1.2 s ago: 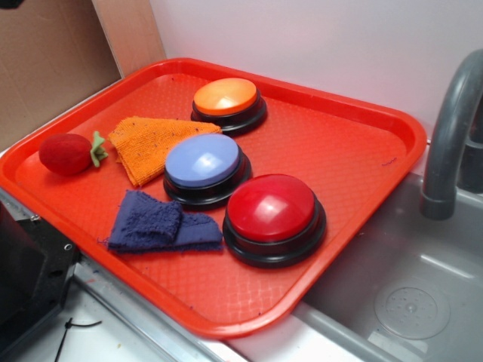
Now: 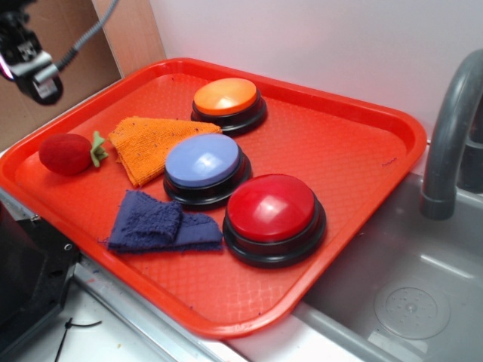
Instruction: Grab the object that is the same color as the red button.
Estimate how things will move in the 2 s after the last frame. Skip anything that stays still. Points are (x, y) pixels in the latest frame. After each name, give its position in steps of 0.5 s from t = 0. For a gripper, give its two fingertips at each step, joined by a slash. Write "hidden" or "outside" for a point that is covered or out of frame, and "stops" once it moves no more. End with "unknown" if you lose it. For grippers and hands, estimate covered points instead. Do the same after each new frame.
red plush strawberry: (71, 154) (71, 154) (66, 151) (76, 113) (86, 75)
robot's right gripper: (25, 74)/(53, 91) (47, 117)/(72, 141) (54, 141)/(78, 166) (53, 147)/(70, 164) (69, 89)/(92, 99)

